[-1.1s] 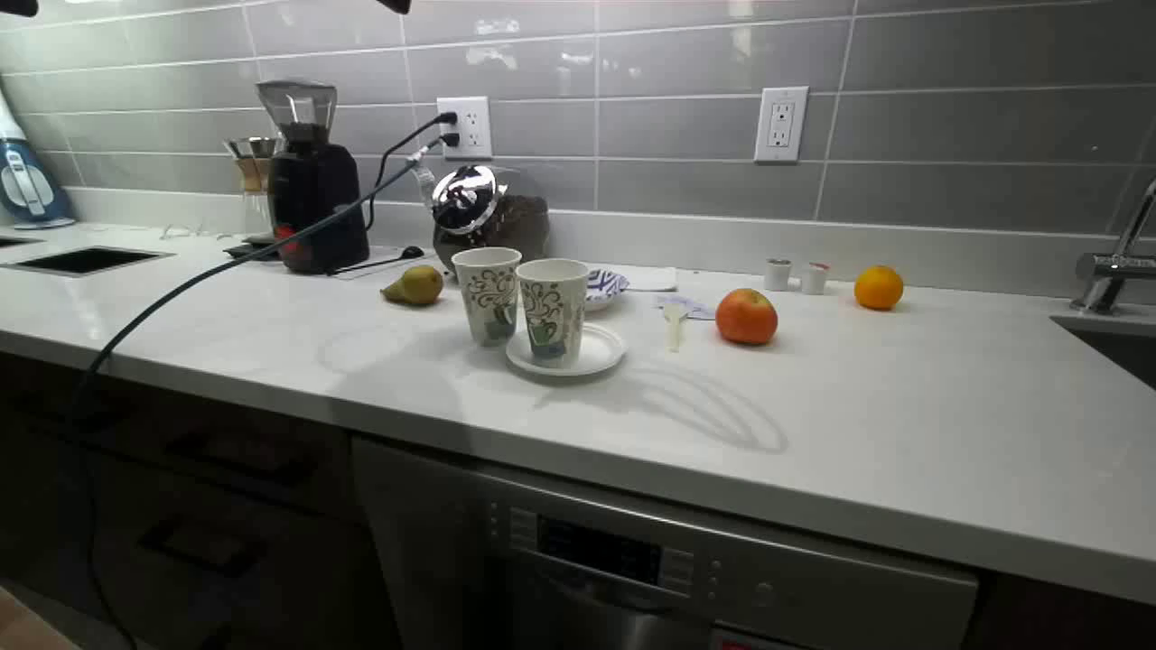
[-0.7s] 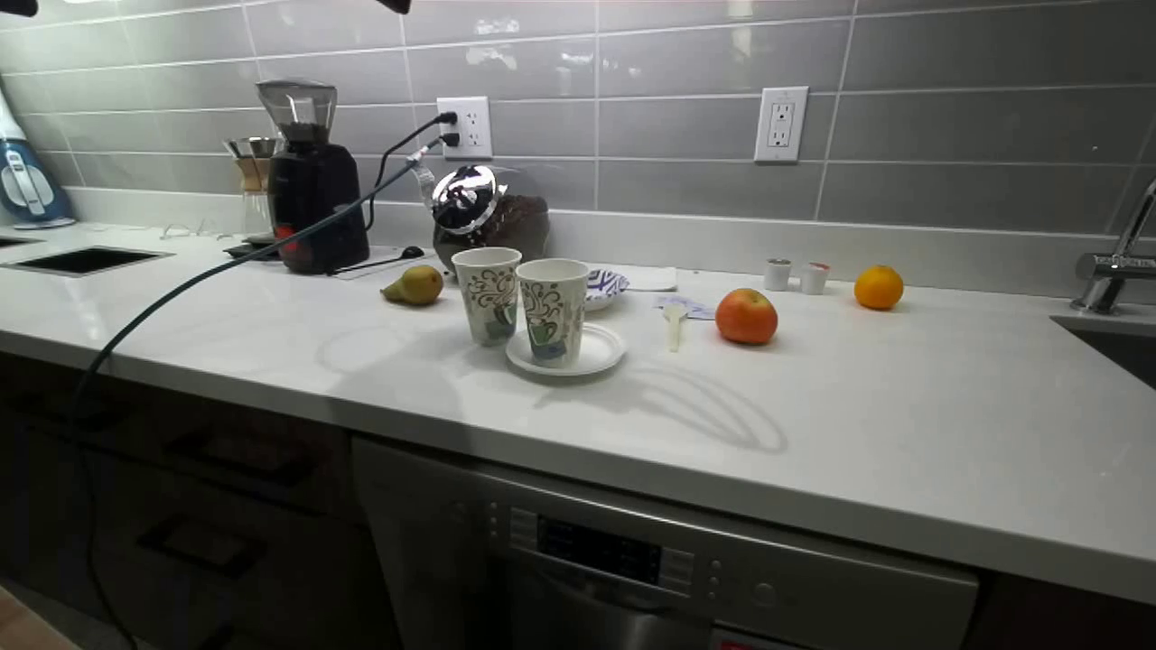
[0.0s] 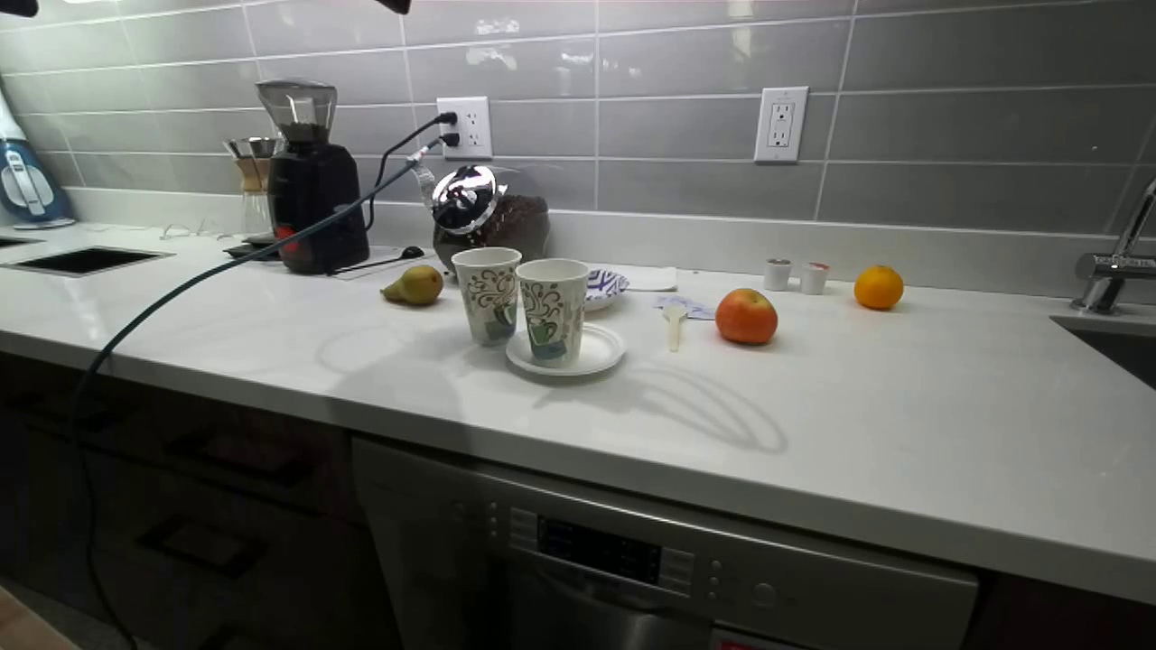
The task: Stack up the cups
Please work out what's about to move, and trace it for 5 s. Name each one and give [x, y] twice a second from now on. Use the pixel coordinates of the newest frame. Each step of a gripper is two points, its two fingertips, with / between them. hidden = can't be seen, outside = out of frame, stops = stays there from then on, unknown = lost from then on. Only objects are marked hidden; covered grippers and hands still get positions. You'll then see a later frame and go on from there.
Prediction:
patterned paper cup: [489, 296] [489, 296] [489, 296] [489, 296] [489, 296] [489, 296] [489, 296] [489, 295] [489, 293] [489, 291] [487, 251]
gripper: [390, 2]/outside [390, 34]/[289, 12] [406, 112]/[308, 100] [445, 155]/[355, 155] [469, 197]/[390, 199] [471, 211]/[394, 214] [468, 227]/[393, 231] [469, 249]/[419, 253] [461, 265]/[435, 268] [459, 273]/[456, 273] [463, 242]/[460, 243]

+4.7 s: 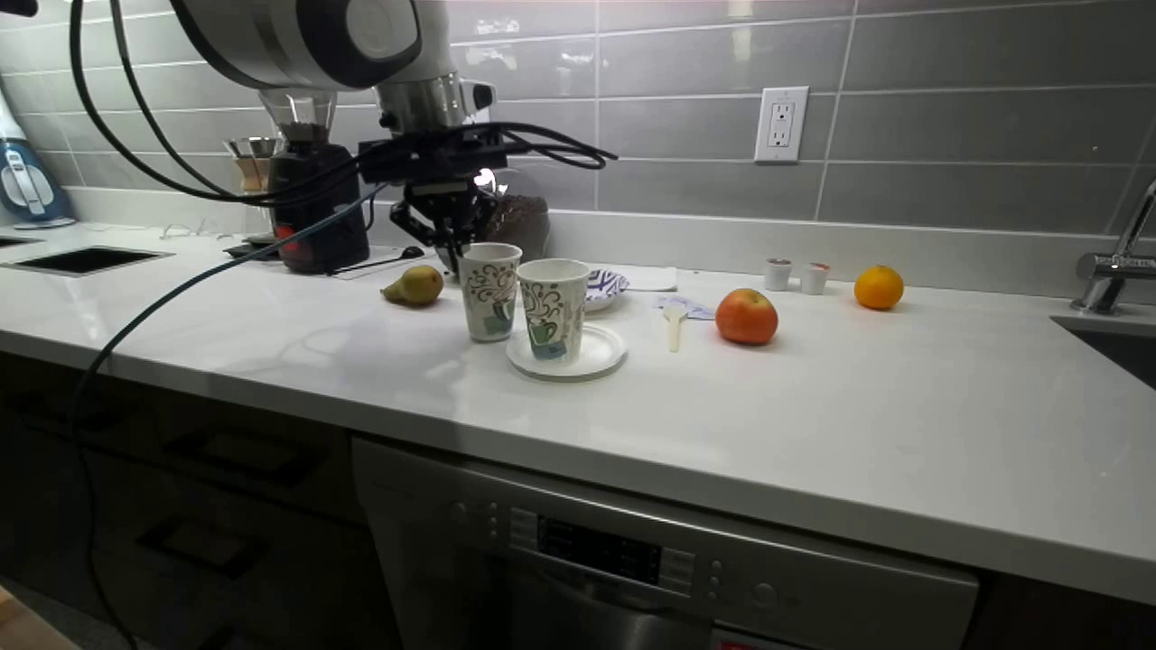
patterned paper cup: [489, 291] [486, 232] [487, 176] [524, 154] [546, 177] [552, 198] [549, 212] [548, 239] [551, 302] stops
gripper: [460, 268]/[458, 269] [461, 217]/[458, 218] [453, 147]/[451, 148] [490, 125]/[487, 126] [519, 140]/[516, 140] [524, 166]/[521, 166] [519, 179]/[516, 180] [518, 192]/[515, 192] [529, 197]/[506, 199] [524, 176]/[464, 185] [480, 115]/[414, 129]

